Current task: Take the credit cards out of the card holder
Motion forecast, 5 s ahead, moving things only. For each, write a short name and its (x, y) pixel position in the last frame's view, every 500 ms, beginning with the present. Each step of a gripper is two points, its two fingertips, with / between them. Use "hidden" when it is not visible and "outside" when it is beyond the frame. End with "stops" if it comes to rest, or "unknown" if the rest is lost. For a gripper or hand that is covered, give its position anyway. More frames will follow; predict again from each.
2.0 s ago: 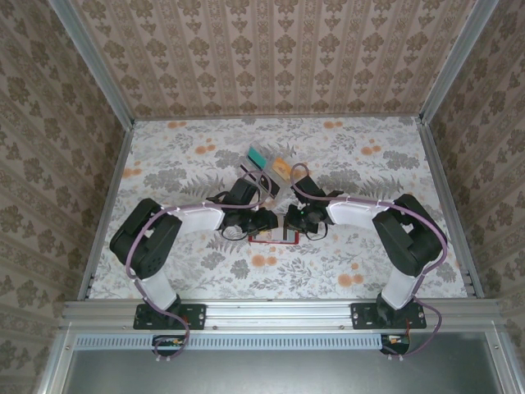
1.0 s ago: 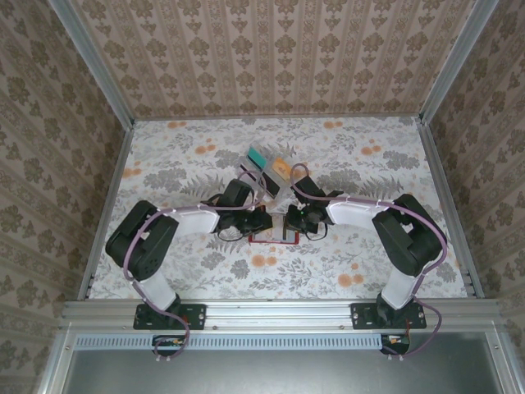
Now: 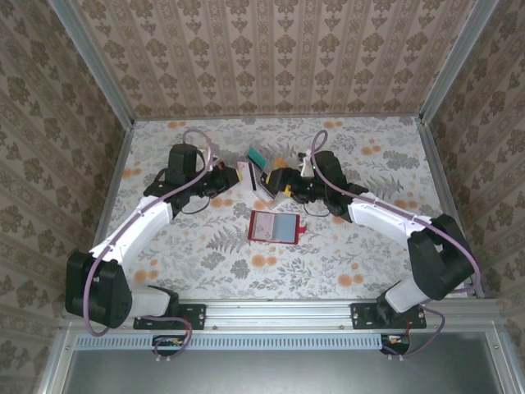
white card with black stripe: (249, 176) (249, 158) (247, 160) (250, 167) (247, 171) stops
robot's left gripper: (241, 178)/(241, 178) (241, 161)/(241, 161) (235, 167)/(238, 162) (199, 198)/(218, 180) (192, 206)/(211, 188) (194, 207)/(213, 189) (196, 208)/(214, 190) (197, 207)/(215, 190) (211, 208)/(232, 194) (222, 208)/(242, 196) (238, 215)/(252, 207)
robot's right gripper: (267, 181)/(280, 189) (254, 163)/(258, 171) (255, 165)/(255, 166) (255, 170)/(256, 170) (249, 171)/(249, 171) (251, 173)/(252, 173) (251, 176)/(255, 173) (255, 177)/(265, 173) (277, 219)/(291, 221) (280, 229)/(292, 231) (289, 225)/(300, 227)

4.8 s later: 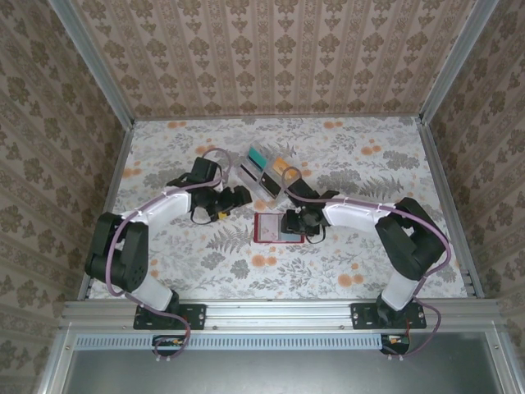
robot's left gripper: (230, 213)/(249, 203) (252, 216)/(260, 212) (261, 223)/(263, 221) (261, 226)/(263, 226) (261, 226)/(263, 226) (261, 227)/(263, 226) (260, 227)/(264, 225) (257, 227)/(260, 226) (260, 223)/(261, 223) stops
robot's right gripper: (286, 229)/(298, 231) (278, 219)/(287, 222) (277, 223)/(283, 225) stops

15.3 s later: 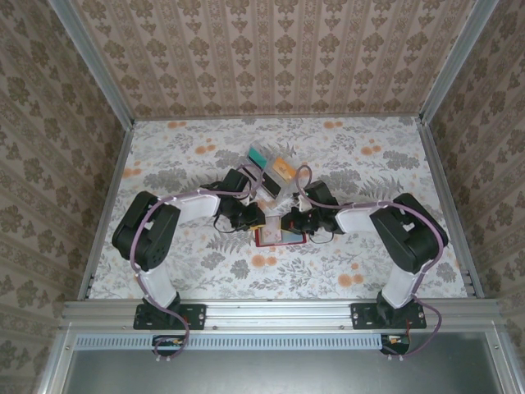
pale pink patterned card: (272, 231) (273, 231) (275, 231) (277, 231) (284, 229) (290, 227) (290, 227) (287, 228) (290, 220) (269, 193) (252, 173)
robot's left gripper: (259, 226)/(263, 225) (260, 225)/(261, 225) (266, 224)/(266, 224) (265, 227)/(265, 227) (265, 227)/(265, 227) (265, 227)/(266, 226) (265, 224)/(268, 223) (265, 227)/(267, 226) (258, 221)/(264, 218) (206, 196)/(228, 187) (183, 203)/(209, 190)
robot's right gripper: (280, 227)/(280, 227) (284, 227)/(284, 227) (284, 226)/(284, 226) (285, 228)/(286, 229) (291, 228)/(291, 228) (298, 221)/(298, 221) (296, 225)/(296, 225) (288, 225)/(291, 227) (293, 225)/(293, 225) (274, 192)/(274, 191) (249, 167)/(249, 166)

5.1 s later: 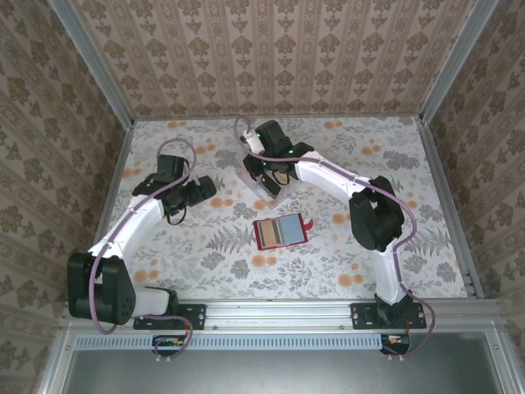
robot's left gripper: (184, 203)/(210, 190) (185, 204)/(211, 191) (186, 207)/(211, 194) (187, 207)/(212, 194) (188, 208)/(213, 196) (192, 209)/(216, 196) (205, 213)/(229, 201) (219, 218)/(241, 207) (248, 226)/(256, 222) (257, 231)/(263, 228) (259, 229)/(265, 226)
robot's right gripper: (247, 163)/(247, 163) (248, 167)/(248, 167) (250, 170)/(250, 169) (250, 171)/(252, 169) (248, 170)/(252, 167) (253, 178)/(265, 173) (279, 231)/(296, 228) (280, 235)/(296, 232) (284, 233)/(296, 231) (284, 231)/(297, 229) (279, 235)/(294, 232)

